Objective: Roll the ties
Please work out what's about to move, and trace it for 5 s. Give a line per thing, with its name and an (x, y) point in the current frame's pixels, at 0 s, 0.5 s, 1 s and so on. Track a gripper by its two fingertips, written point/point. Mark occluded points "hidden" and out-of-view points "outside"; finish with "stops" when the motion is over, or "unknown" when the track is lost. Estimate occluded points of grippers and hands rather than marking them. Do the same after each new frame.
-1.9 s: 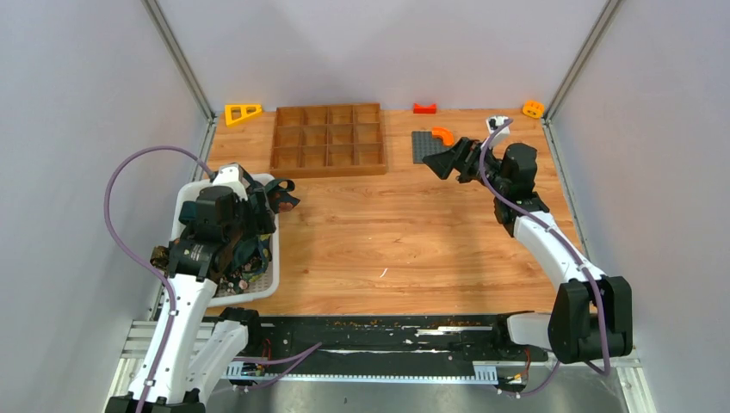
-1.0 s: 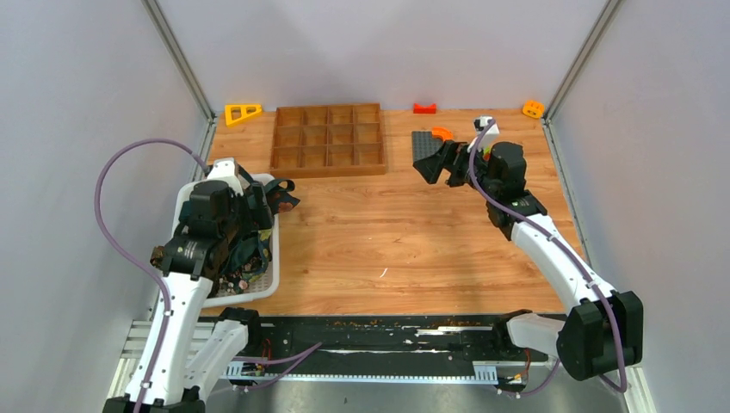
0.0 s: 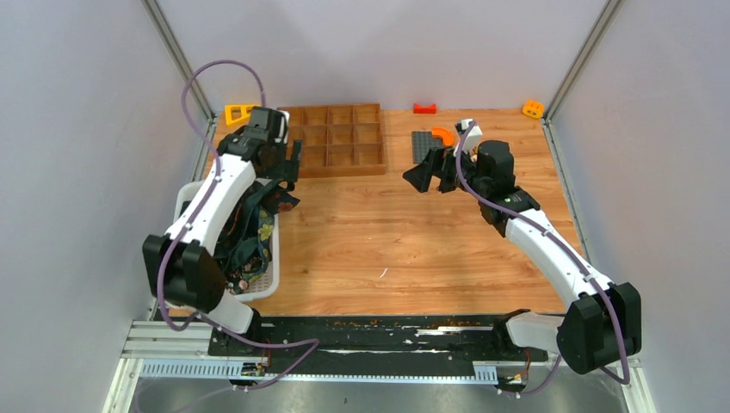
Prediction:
dark green tie: (245, 227) (249, 221) (249, 221) (250, 220) (251, 219) (249, 217) (246, 214) (242, 208) (233, 183) (267, 143) (296, 133)
robot's left gripper: (259, 174)/(291, 178) (276, 170)/(299, 185) (274, 173)/(294, 188) (277, 174)/(297, 190) (274, 175)/(295, 193) (277, 181)/(285, 188) (276, 167)/(276, 167) (234, 116)/(234, 116) (220, 95)/(220, 95) (267, 52)/(267, 52) outside
robot's right gripper: (404, 174)/(430, 170) (403, 175)/(428, 171) (403, 177)/(427, 173) (402, 177)/(427, 173) (402, 177)/(427, 172) (402, 177)/(427, 173) (402, 177)/(427, 173) (402, 177)/(427, 173) (396, 178)/(418, 170) (397, 169)/(418, 154) (417, 156)/(441, 127)

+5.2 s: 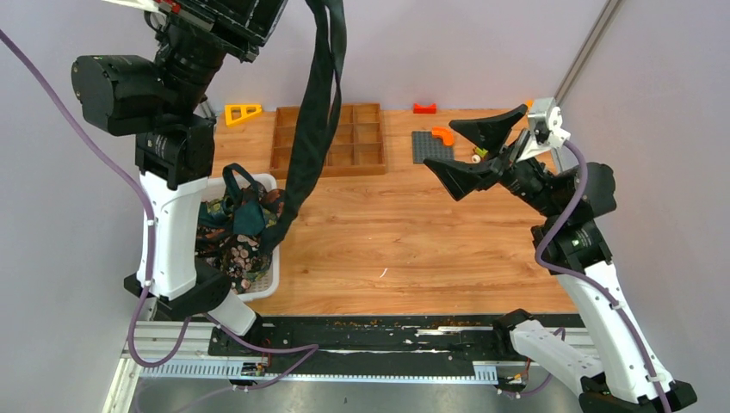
dark green tie: (310, 128) (374, 120) (371, 164) (341, 220) (342, 237) (342, 242) (342, 241) (375, 226) (426, 229) (427, 237) (422, 240)
robot's left gripper: outside outside (352, 82)/(352, 82) (307, 156)/(307, 156) (311, 205)/(311, 205) (307, 224)/(307, 224) (308, 229)/(308, 229) (336, 221)/(336, 221) (361, 232)/(361, 232) (340, 264)/(352, 269) (317, 250)/(344, 256)
robot's right gripper: (426, 156)/(450, 120) (451, 143)/(486, 109) (454, 157)/(491, 132) (425, 181)/(453, 178) (399, 192)/(425, 196) (390, 214)/(409, 218) (399, 219)/(400, 219) (444, 194)/(445, 195) (513, 184)/(514, 185) (518, 165)/(535, 184) (458, 161)/(484, 168)

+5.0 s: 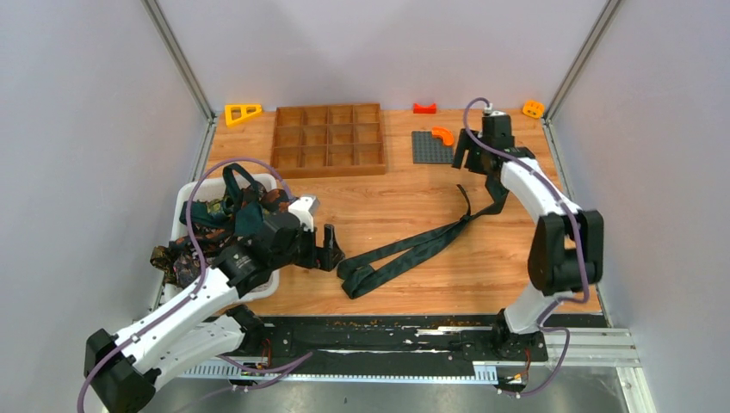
robot's left gripper: (317, 250)/(344, 256) (333, 264)/(359, 272) (345, 273)/(369, 283) (346, 265)/(346, 265) (305, 266)/(313, 266) (287, 265)/(311, 263) (299, 262)/(318, 263) (309, 261)/(326, 264) stops
robot's right gripper: (456, 163)/(482, 169) (454, 193)/(472, 192) (466, 199)/(468, 198) (491, 198)/(492, 198) (506, 199)/(508, 200) (508, 208)/(509, 208) (520, 219)/(521, 220) (510, 214)/(511, 215) (510, 218)/(511, 219) (508, 213)/(525, 230) (504, 222)/(509, 228)

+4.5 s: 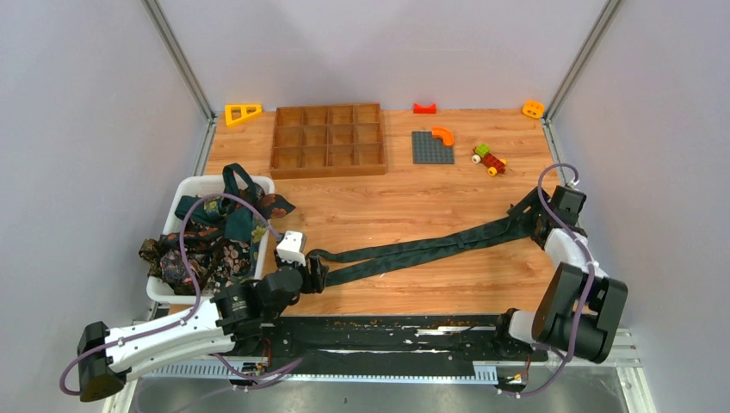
dark green tie: (424, 250) (424, 250) (424, 250) (424, 250) (430, 249) (441, 244) (455, 244) (465, 246) stops
robot's left gripper: (308, 262)/(328, 266) (311, 262)/(329, 266) (312, 267)/(328, 270) (312, 271)/(327, 273) (318, 268)/(334, 272) (331, 268)/(346, 273) (352, 251)/(367, 256) (352, 237)/(368, 241) (356, 245)/(375, 242) (326, 228)/(345, 228) (333, 252)/(341, 253)
robot's right gripper: (510, 211)/(527, 229) (502, 223)/(508, 228) (500, 227)/(502, 229) (507, 234)/(509, 236) (502, 219)/(505, 221) (505, 219)/(507, 221) (540, 236)/(542, 239) (544, 225)/(548, 230) (521, 223)/(534, 236) (452, 222)/(468, 227) (371, 215)/(385, 214)

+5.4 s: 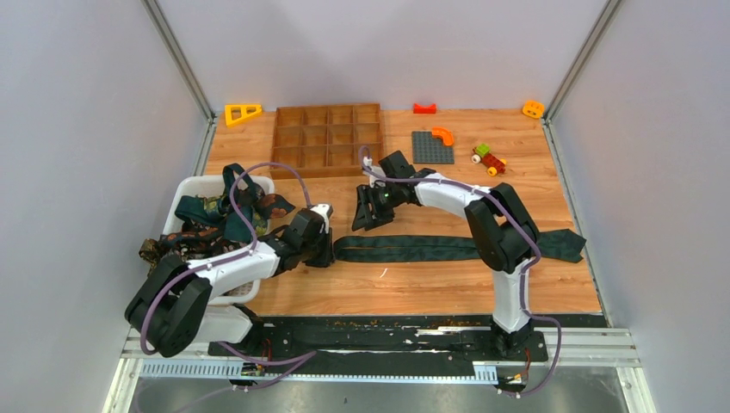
dark green tie: (461, 248) (461, 248) (461, 248) (461, 248) (459, 247) (453, 246) (447, 246) stops
robot's left gripper: (331, 260)/(334, 260) (316, 251)/(334, 251) (316, 251)/(339, 240) (326, 255)/(346, 237) (341, 246)/(342, 246) (335, 227)/(335, 227) (318, 249)/(322, 246) (309, 249)/(315, 246) stops
robot's right gripper: (354, 228)/(365, 228) (351, 239)/(355, 238) (363, 231)/(370, 229) (408, 247)/(417, 246) (408, 245)/(416, 244) (410, 243)/(418, 242) (398, 231)/(414, 228) (384, 240)/(398, 238) (378, 241)/(390, 238) (380, 238)/(382, 237) (381, 238)/(387, 236)

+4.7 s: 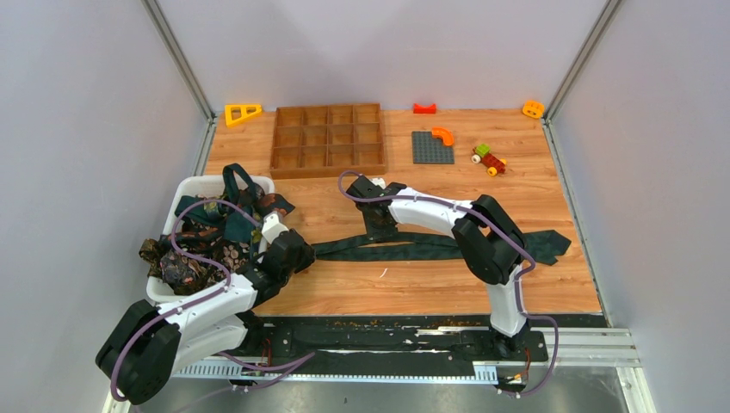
robot's left gripper: (308, 251)/(313, 248) (308, 251)/(312, 248) (308, 250)/(312, 248) (309, 250)/(313, 247) (310, 249)/(314, 247) (307, 250)/(316, 245) (302, 249)/(318, 240) (301, 248)/(317, 240) (304, 252)/(322, 247) (317, 251)/(333, 250) (321, 253)/(324, 252)
robot's right gripper: (380, 238)/(381, 237) (380, 237)/(396, 233) (382, 236)/(394, 234) (382, 236)/(384, 236) (392, 239)/(393, 239) (395, 240)/(397, 240) (396, 251)/(397, 251) (395, 253)/(396, 253) (387, 256)/(399, 253) (407, 232)/(426, 230) (465, 239)/(483, 244)

